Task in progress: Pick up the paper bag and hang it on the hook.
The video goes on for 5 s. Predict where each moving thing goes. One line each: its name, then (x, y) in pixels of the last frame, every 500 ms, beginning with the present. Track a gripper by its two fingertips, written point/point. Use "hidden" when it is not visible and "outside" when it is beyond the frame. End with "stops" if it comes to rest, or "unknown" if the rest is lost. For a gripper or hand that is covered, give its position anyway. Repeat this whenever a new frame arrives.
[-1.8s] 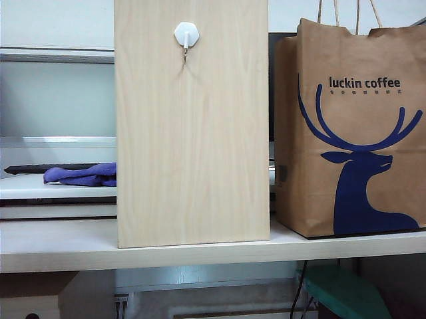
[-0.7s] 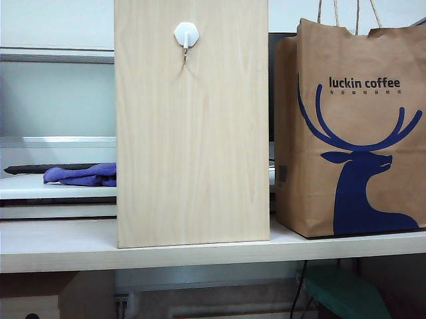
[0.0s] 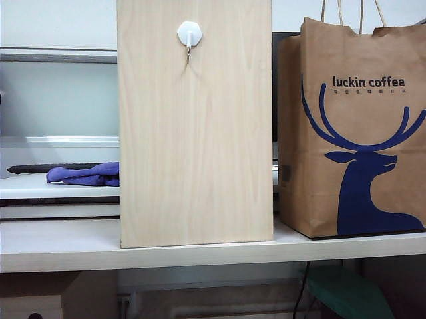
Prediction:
brown paper bag: (354, 130) (354, 130) (351, 127) (349, 124) (337, 136) (321, 159) (272, 179) (202, 190) (188, 204) (219, 207) (244, 210)
robot's right gripper: outside outside (313, 10)/(342, 18) (324, 13)/(331, 14) outside outside outside (150, 32)/(151, 33) (153, 69)/(154, 69) (173, 80)/(173, 80) (200, 93)/(201, 93)

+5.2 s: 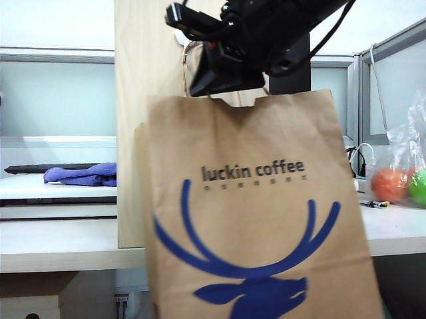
brown paper bag: (253, 211) (234, 210) (218, 218) (227, 226) (168, 226) (173, 227) stops
robot's right gripper: (189, 91)/(190, 91) (176, 88)/(177, 88) (161, 103)/(162, 103) (151, 117)/(183, 127) (163, 53)/(189, 68) (270, 1)/(270, 1) outside outside outside outside outside

